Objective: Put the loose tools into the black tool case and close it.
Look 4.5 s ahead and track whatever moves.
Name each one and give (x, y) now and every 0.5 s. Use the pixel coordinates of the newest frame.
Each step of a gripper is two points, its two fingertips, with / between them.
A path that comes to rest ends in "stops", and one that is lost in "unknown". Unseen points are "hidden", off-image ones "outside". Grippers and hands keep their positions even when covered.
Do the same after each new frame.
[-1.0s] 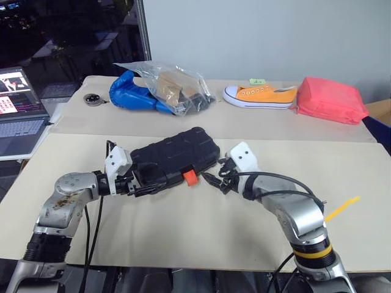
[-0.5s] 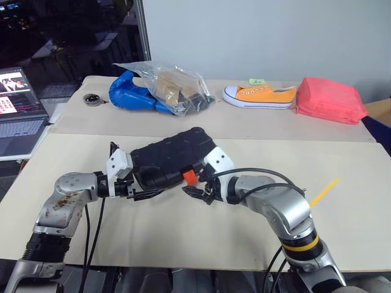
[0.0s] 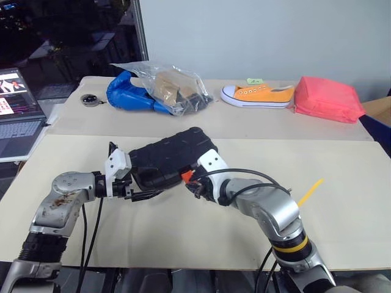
black tool case with orange latch: (172, 159) (170, 159) (170, 158) (169, 158) (168, 157) (168, 157) (167, 157) (166, 157) stops
right gripper: (185, 185)/(190, 179) (184, 184)/(188, 180) (187, 183)/(191, 180) (191, 182)/(194, 180) (188, 179)/(190, 177) (183, 172)/(186, 170) (179, 165)/(181, 164) (176, 165)/(178, 164) stops

